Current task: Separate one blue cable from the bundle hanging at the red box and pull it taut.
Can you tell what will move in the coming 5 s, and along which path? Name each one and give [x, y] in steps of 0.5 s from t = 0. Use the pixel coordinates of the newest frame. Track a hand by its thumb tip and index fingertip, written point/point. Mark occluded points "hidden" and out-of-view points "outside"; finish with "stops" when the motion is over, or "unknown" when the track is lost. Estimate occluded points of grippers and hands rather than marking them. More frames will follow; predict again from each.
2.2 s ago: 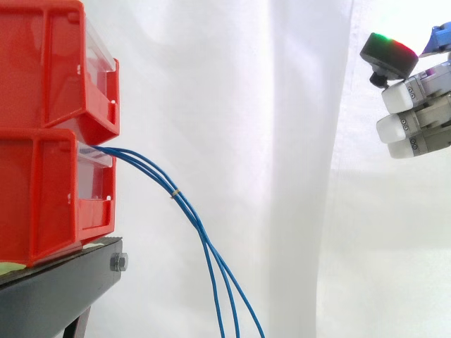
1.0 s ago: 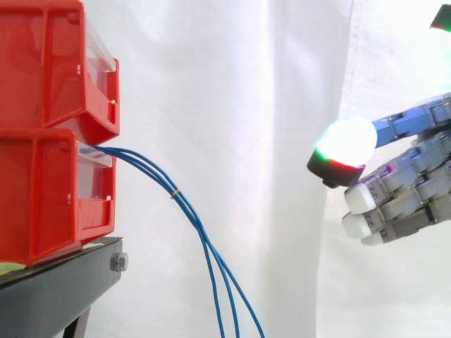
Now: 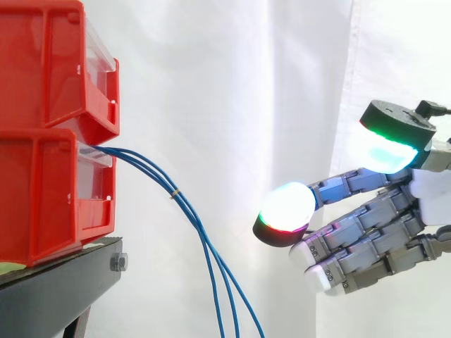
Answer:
five-fingered robot hand: [370, 149]/[279, 207] [330, 171]/[249, 221] [288, 206]/[210, 254] [280, 213]/[197, 268] [258, 208]/[175, 275] [242, 202]/[158, 269] [240, 196]/[158, 260] [240, 190]/[161, 251] [241, 195]/[167, 250] [243, 200]/[174, 251] [237, 178]/[174, 226]

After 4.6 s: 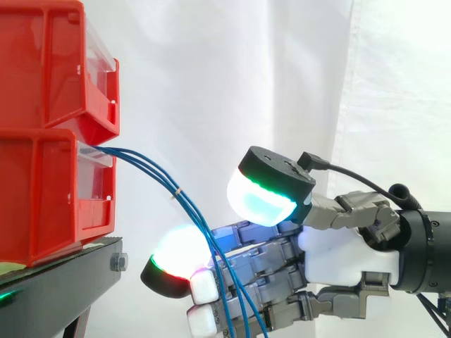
blue cable: [203, 219] [204, 219] [200, 220] [200, 221] [203, 220] [212, 217] [230, 207] [249, 193] [258, 184] [261, 175] [263, 167]
blue cable: [199, 222] [202, 221] [198, 222] [198, 223] [197, 224] [204, 222] [226, 208] [243, 191] [251, 181] [257, 172] [263, 164]
blue cable with yellow tag: [195, 218] [195, 218] [190, 221] [187, 222] [188, 222] [202, 219] [225, 208] [243, 191] [248, 186] [203, 208] [171, 230]
five-fingered robot hand: [243, 201]/[176, 251] [235, 173]/[173, 220] [232, 183]/[173, 231] [221, 191]/[163, 237] [216, 191]/[157, 235] [224, 181]/[170, 224] [233, 164]/[192, 209] [232, 153]/[206, 188] [238, 157]/[211, 179] [236, 138]/[218, 171] [232, 119]/[226, 162]

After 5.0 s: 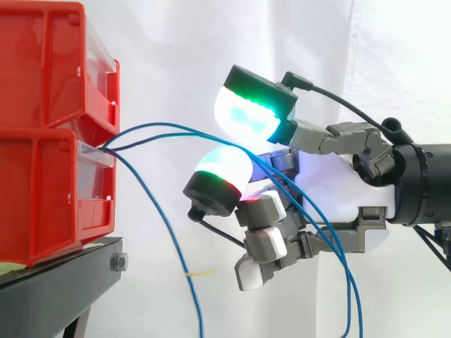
blue cable: [263, 167] [265, 164] [266, 163] [262, 167] [259, 171] [256, 175] [259, 168] stops
blue cable: [263, 164] [263, 162] [263, 161] [260, 164] [249, 163] [254, 171] [254, 159] [251, 158] [245, 157] [247, 159] [248, 160]
five-fingered robot hand: [232, 119]/[226, 162] [228, 119]/[232, 161] [227, 120]/[236, 162] [234, 125]/[232, 168] [232, 135]/[230, 173] [244, 151]/[229, 174] [233, 123]/[229, 165] [226, 131]/[228, 168] [228, 133]/[226, 169] [233, 128]/[225, 170] [233, 130]/[225, 170]

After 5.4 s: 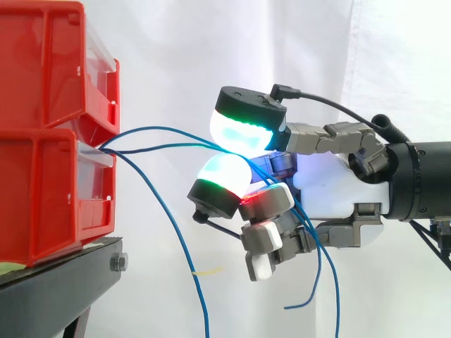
blue cable: [256, 170] [253, 173] [250, 175] [251, 175] [254, 175] [251, 174] [254, 173] [263, 162] [265, 152] [263, 152] [259, 153]
blue cable: [246, 158] [242, 160] [249, 170] [249, 170] [235, 166] [249, 170] [243, 186] [227, 195] [216, 197] stops
five-fingered robot hand: [228, 137]/[225, 170] [233, 139]/[225, 173] [239, 130]/[221, 175] [226, 142]/[220, 173] [239, 149]/[221, 173] [229, 128]/[221, 173] [239, 145]/[220, 167] [235, 124]/[224, 154] [231, 110]/[229, 148] [237, 120]/[231, 151] [240, 119]/[230, 154]

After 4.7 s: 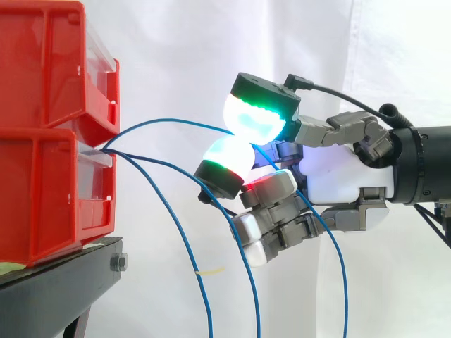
blue cable: [264, 154] [256, 153] [264, 148] [269, 137] [268, 135] [266, 141] [268, 144] [274, 136] [280, 128] [282, 124] [281, 124]
five-fingered robot hand: [240, 123]/[231, 152] [241, 117]/[229, 155] [239, 109]/[227, 153] [233, 93]/[225, 141] [233, 100]/[228, 144] [234, 114]/[233, 156] [235, 118]/[235, 160] [236, 107]/[236, 146] [237, 97]/[236, 132] [237, 91]/[237, 124] [233, 91]/[239, 124]

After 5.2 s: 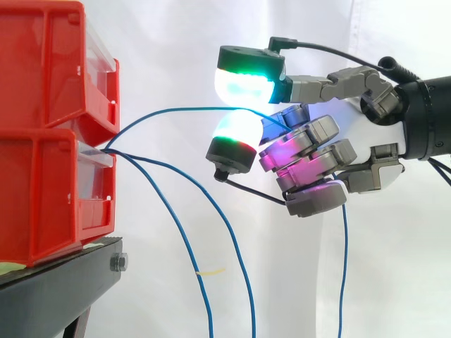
blue cable: [280, 125] [281, 130] [281, 130] [279, 140] [279, 151] [276, 179] [281, 170] [299, 140] [299, 133] [296, 133] [292, 132]
five-fingered robot hand: [232, 92]/[240, 125] [235, 87]/[240, 130] [234, 96]/[241, 130] [238, 109]/[247, 141] [242, 122]/[253, 156] [253, 158]/[264, 189] [257, 149]/[267, 181] [267, 116]/[270, 146] [268, 111]/[272, 141] [267, 113]/[274, 142] [266, 114]/[275, 144]

